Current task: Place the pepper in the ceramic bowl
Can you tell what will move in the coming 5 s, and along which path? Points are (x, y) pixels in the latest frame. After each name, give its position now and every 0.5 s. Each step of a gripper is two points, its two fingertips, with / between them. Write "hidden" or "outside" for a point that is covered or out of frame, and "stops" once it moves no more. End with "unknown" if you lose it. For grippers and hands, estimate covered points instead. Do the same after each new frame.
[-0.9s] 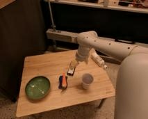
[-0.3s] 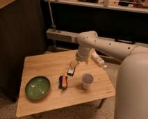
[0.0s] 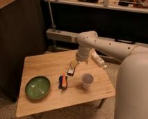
robot's right gripper: (72, 68)/(84, 63) (72, 68)/(84, 63) (72, 68)/(84, 63) (69, 69)/(83, 63) (60, 74)/(74, 68) (59, 78)/(73, 72) (58, 82)/(72, 75) (57, 83)/(70, 76) (59, 83)/(69, 78) (63, 81)/(66, 80) (65, 80)/(65, 80)

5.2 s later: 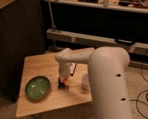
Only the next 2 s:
orange pepper with green stem: (65, 81) (62, 75) (57, 76) (45, 85) (42, 85)
robot's right gripper: (64, 80)/(65, 79) (61, 73)/(62, 72) (55, 74)/(56, 74) (42, 84)/(43, 82) (35, 87)/(42, 79)

